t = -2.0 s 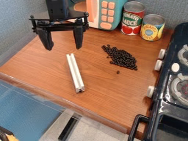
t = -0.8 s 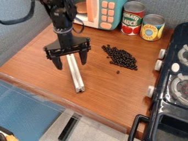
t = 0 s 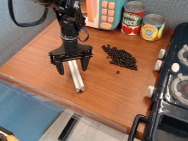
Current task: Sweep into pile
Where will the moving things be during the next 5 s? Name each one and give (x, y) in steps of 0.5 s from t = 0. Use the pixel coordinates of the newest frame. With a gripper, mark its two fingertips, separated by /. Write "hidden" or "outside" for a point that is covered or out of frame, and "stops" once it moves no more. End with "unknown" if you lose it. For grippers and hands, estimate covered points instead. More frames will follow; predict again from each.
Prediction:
silver aluminum bar: (76, 73) (77, 71) (83, 64) (89, 56) (111, 53) (128, 52) (138, 53) (141, 53) stops
black robot gripper: (62, 74)/(85, 71) (65, 76)/(86, 73) (74, 68)/(91, 65) (83, 61)/(96, 57) (105, 58)/(116, 54) (124, 56)/(134, 52) (135, 56)/(145, 51) (138, 56)/(147, 51) stops

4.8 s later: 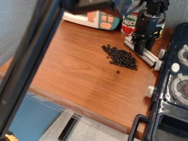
silver aluminum bar: (142, 52) (138, 52) (135, 53) (132, 54) (127, 57) (120, 60) (113, 61) (105, 62) (96, 66) (86, 70) (83, 69)
pile of black beans: (121, 58) (120, 58) (120, 58) (119, 59) (115, 61) (110, 63) (104, 65) (97, 68) (89, 71) (80, 75) (75, 76)
black robot gripper: (140, 55)/(149, 50) (137, 56)/(146, 51) (134, 57)/(143, 52) (130, 58)/(140, 54) (124, 61)/(134, 56) (117, 63)/(127, 59) (110, 64)/(120, 60) (102, 65)/(112, 61) (93, 69)/(103, 65) (83, 73)/(93, 69) (80, 73)/(90, 69)

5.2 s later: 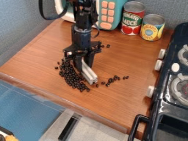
silver aluminum bar: (83, 68) (99, 53) (112, 47) (118, 43) (120, 42) (118, 46) (109, 51) (102, 53) (93, 53) (83, 57) (74, 61)
black robot gripper: (80, 72)/(90, 68) (95, 56)/(106, 52) (108, 50)/(118, 46) (115, 47)/(125, 42) (118, 45)/(127, 40) (115, 50)/(125, 45) (106, 54)/(115, 49) (99, 56)/(108, 52) (90, 57)/(99, 52) (80, 60)/(89, 56) (71, 64)/(81, 60)

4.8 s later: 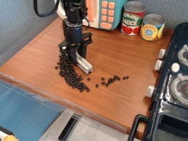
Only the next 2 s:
silver aluminum bar: (77, 60) (74, 62) (83, 60) (93, 58) (103, 57)
black robot gripper: (74, 63)/(83, 59) (70, 65)/(80, 61) (78, 64)/(90, 59) (85, 62)/(100, 57) (93, 60)/(110, 54)

